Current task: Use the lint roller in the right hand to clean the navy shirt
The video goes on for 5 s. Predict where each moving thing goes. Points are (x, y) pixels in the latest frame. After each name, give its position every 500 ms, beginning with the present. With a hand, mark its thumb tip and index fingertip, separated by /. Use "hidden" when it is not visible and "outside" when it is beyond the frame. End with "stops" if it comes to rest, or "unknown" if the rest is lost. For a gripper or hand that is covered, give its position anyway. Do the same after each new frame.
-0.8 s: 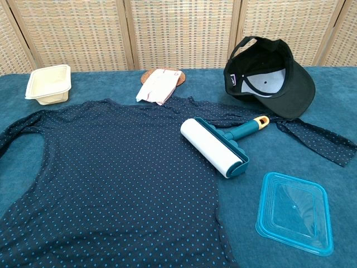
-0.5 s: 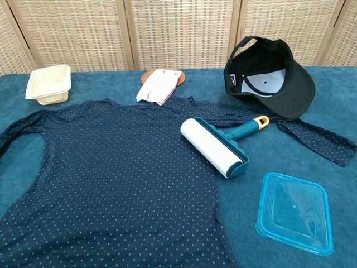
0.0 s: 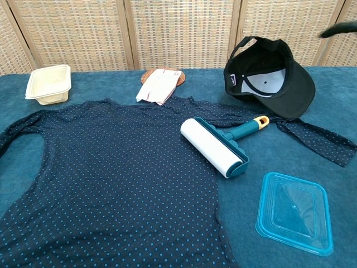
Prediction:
teal lint roller: (221, 143) (221, 143) (221, 143) (221, 143) (221, 143) (218, 140) (207, 124) (171, 126) (146, 135) (171, 135) (205, 130)
right robot hand: (356, 70)/(321, 35) (243, 109)/(211, 86) (244, 124)/(220, 105) (245, 136)/(228, 121) (243, 136)/(235, 126) (241, 129)/(233, 120) (235, 111)/(227, 101) (199, 114)/(192, 102) (171, 124)/(164, 111) (194, 120)/(186, 108) (227, 114)/(218, 103)

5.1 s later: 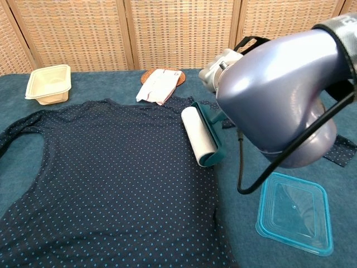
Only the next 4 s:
teal lint roller: (211, 128) (171, 145) hidden (213, 128) (191, 136) (146, 155) (169, 149) (201, 141) (201, 144)
right robot hand: (233, 113)/(224, 102) (194, 126)/(185, 116) (159, 145)/(150, 134) (218, 114)/(208, 105) (213, 115)/(203, 106) (169, 137)/(159, 127) (194, 131)/(183, 120) (235, 119)/(219, 95) (260, 91)/(220, 32)

